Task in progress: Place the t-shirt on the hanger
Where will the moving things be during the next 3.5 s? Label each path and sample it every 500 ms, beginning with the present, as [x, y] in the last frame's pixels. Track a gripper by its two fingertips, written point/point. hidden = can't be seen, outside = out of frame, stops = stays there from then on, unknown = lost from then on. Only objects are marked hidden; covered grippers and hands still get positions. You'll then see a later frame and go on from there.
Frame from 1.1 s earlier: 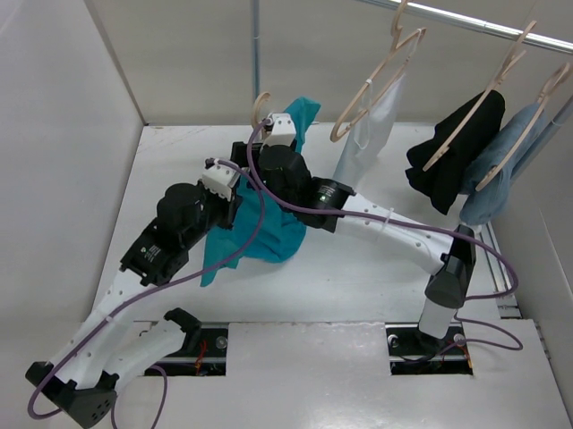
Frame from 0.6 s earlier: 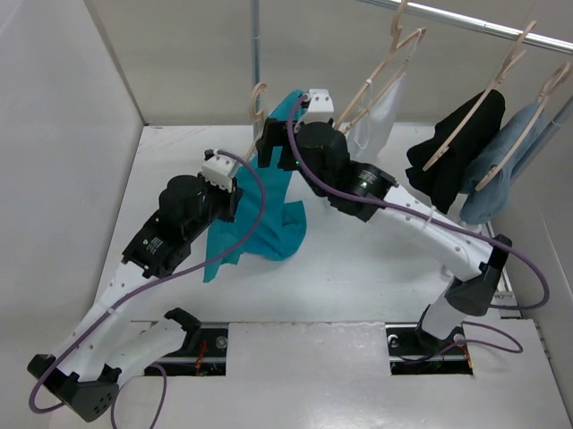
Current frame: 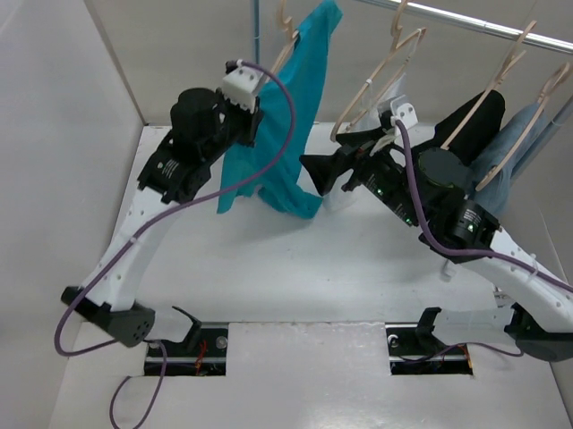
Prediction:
teal t-shirt: [282, 122] [302, 102] [304, 98] [298, 100] [292, 104] [287, 107] stops
beige wooden hanger: [287, 55] [311, 32] [310, 27] [296, 31] [291, 34] stops
robot's left gripper: [260, 111]/[263, 113] [286, 70]/[289, 72] [273, 75]/[277, 77] [260, 77]/[271, 82] [252, 60]/[280, 74] [175, 60]/[225, 67] [144, 210]/[180, 198] [142, 225]/[175, 208]
robot's right gripper: [301, 153]/[335, 134] [308, 163]/[341, 139] [309, 166]/[343, 141] [307, 169]/[340, 144] [311, 176]/[343, 153] [317, 211]/[348, 190] [359, 245]/[388, 248] [392, 240]/[417, 254]

